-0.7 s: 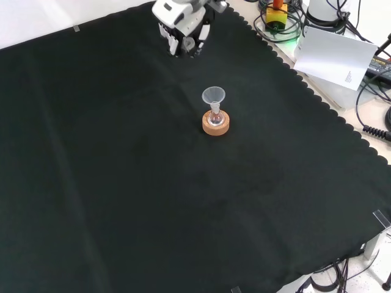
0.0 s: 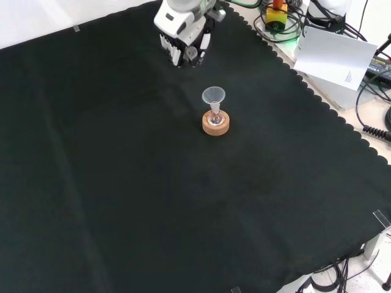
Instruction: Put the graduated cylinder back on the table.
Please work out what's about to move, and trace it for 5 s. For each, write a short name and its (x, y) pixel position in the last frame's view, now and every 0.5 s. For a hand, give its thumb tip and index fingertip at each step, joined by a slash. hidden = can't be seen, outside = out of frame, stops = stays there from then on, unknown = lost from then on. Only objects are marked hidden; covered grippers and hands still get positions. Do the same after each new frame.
clear glass graduated cylinder: (191, 51) (177, 50) (164, 48) (150, 49) (137, 56) (131, 65) (131, 75) (129, 82) (128, 86) (125, 88) (123, 88)
white five-fingered robot hand: (196, 64)/(185, 64) (183, 61)/(171, 60) (171, 58)/(157, 57) (157, 57)/(143, 55) (143, 63)/(129, 61) (137, 71)/(124, 69) (137, 82)/(125, 80) (136, 88)/(123, 86) (134, 92)/(122, 89) (132, 93)/(119, 92) (130, 93)/(114, 95)

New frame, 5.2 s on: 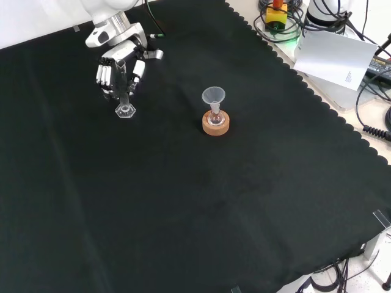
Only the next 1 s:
white five-fingered robot hand: (130, 93)/(112, 96) (126, 85)/(101, 87) (121, 75)/(91, 76)

